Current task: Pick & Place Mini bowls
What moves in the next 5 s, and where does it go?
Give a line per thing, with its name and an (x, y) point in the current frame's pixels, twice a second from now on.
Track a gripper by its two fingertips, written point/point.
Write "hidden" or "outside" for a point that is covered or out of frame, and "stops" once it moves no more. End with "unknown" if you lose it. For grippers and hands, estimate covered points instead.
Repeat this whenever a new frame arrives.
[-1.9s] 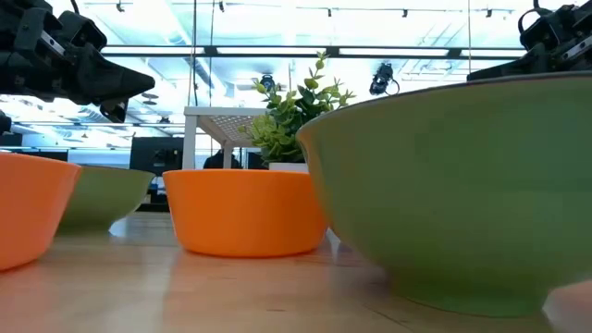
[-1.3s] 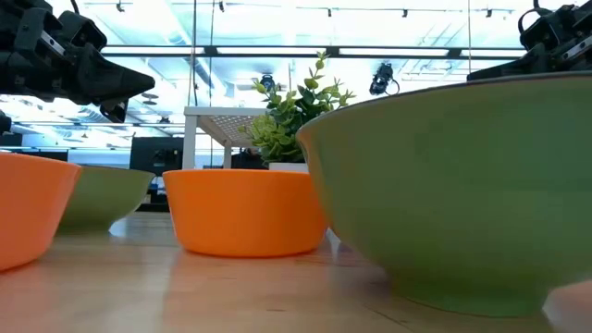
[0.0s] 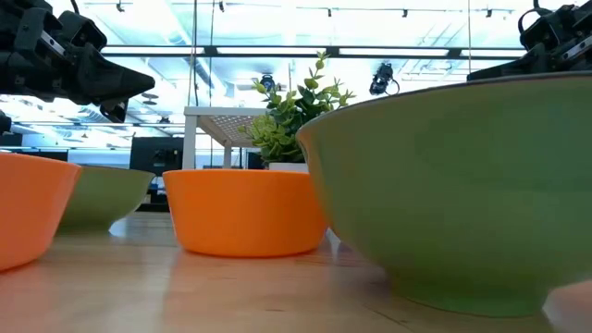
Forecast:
robot's left gripper: (153, 86)/(152, 84) (153, 86)/(152, 84) (154, 80)/(152, 78) (154, 56)/(153, 54) (154, 56)/(152, 54) (154, 56)/(152, 54) (154, 56)/(152, 54) (154, 56)/(152, 54) (155, 74)/(153, 73) stops
robot's right gripper: (470, 79)/(470, 79) (470, 79)/(470, 79) (469, 68)/(468, 68) (479, 0)/(478, 1) (408, 21)/(406, 23) (401, 95)/(383, 101) (432, 140)/(400, 143) (491, 157)/(449, 157) (458, 199)/(442, 196) (470, 130)/(469, 131) (392, 22)/(392, 22)

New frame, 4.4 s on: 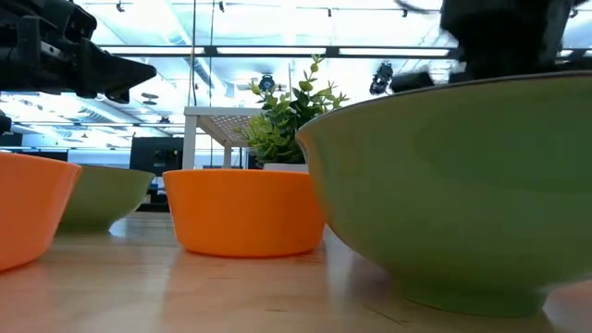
green ceramic bowl: (94, 198) (94, 198) (94, 198) (94, 198) (94, 198) (94, 198) (94, 198) (94, 198) (94, 198) (94, 198) (89, 161)
robot's left gripper: (155, 74)/(153, 73) (155, 73)/(153, 72) (156, 78)/(155, 77) (157, 79)/(156, 78) (154, 75)/(153, 74) (155, 50)/(153, 48) (187, 34)/(187, 34) outside outside (13, 160)/outside (19, 208)/outside
robot's right gripper: (470, 169)/(468, 168) (418, 14)/(417, 14) (366, 92)/(366, 92) (364, 107)/(363, 108) (358, 105)/(354, 105) (365, 57)/(361, 61) (408, 65)/(395, 72) (399, 50)/(388, 55) (395, 40)/(384, 46) (412, 30)/(398, 39) (415, 29)/(402, 38)

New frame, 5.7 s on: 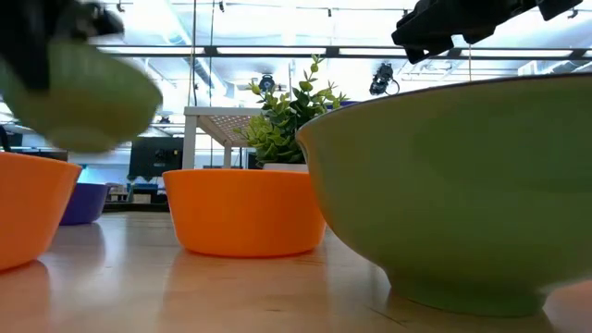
green ceramic bowl: (80, 96) (178, 77) (245, 79) (259, 106) (258, 111) stops
robot's left gripper: (40, 82)/(37, 81) (211, 24)/(211, 23) (263, 78)/(263, 78) (259, 114)/(259, 114) (258, 114)/(257, 115) (251, 100)/(249, 99) (233, 27)/(223, 12) (257, 60)/(251, 54) (273, 33)/(271, 25) (271, 35)/(269, 28) (246, 21)/(238, 12)
robot's right gripper: (415, 30)/(402, 39) (415, 30)/(401, 39) (417, 42)/(404, 50) (415, 37)/(402, 47) (415, 38)/(402, 48) (408, 44)/(397, 52) (482, 67)/(471, 73) outside outside outside outside

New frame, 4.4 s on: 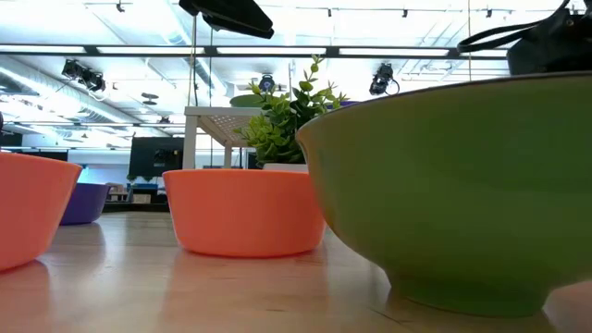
orange plastic bowl: hidden (493, 44) (311, 27) (303, 66) (298, 90) stops
robot's left gripper: (271, 35)/(269, 28) (259, 19)/(252, 8) (213, 17)/(207, 8) stops
robot's right gripper: outside outside/(553, 1) (331, 10)/(331, 10) (315, 81)/(314, 81) (317, 81)/(314, 82) (329, 19)/(320, 25) (496, 50)/(472, 65) (553, 151)/(532, 150) (458, 158)/(457, 154) (450, 181)/(451, 180) (457, 199)/(458, 198)

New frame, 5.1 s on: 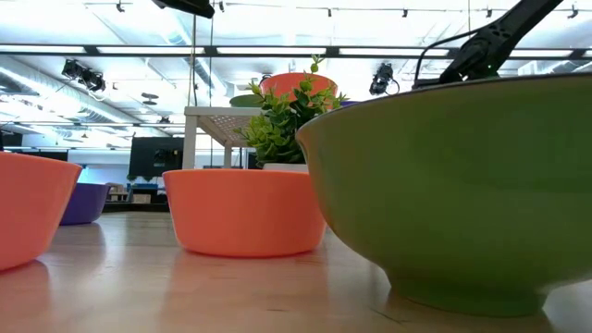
purple plastic bowl: hidden hidden hidden (382, 75) (360, 89) (353, 100) (356, 108) stops
robot's left gripper: (213, 15)/(206, 5) (213, 15)/(206, 5) (213, 15)/(206, 5) (213, 15)/(207, 5) (216, 19)/(210, 10) (215, 19)/(209, 9) (215, 19)/(209, 9) (215, 19)/(209, 9) (219, 14)/(214, 3) outside (344, 44)/(281, 8)
robot's right gripper: (457, 199)/(458, 199) (458, 186)/(458, 186) (439, 115)/(439, 115) (385, 71)/(385, 71) (359, 90)/(359, 90) (363, 101)/(363, 101) (364, 109)/(364, 109) (358, 94)/(363, 102) (384, 28)/(382, 38) (476, 1)/(460, 14) outside

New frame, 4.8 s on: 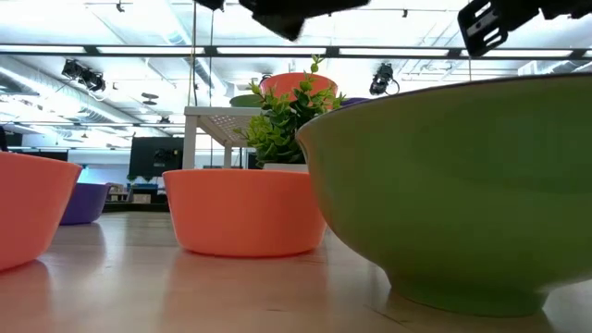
green ceramic bowl: (470, 190) (470, 190) (480, 192) (481, 155) (504, 79) hidden (268, 44) (266, 58) (264, 79) (260, 95) (258, 101)
robot's left gripper: outside (322, 121)/(256, 133) (341, 146)/(300, 161) (359, 126)/(353, 127) outside outside outside (254, 48)/(254, 48) (263, 68)/(263, 68) (267, 82)/(267, 83) (263, 87)/(263, 87)

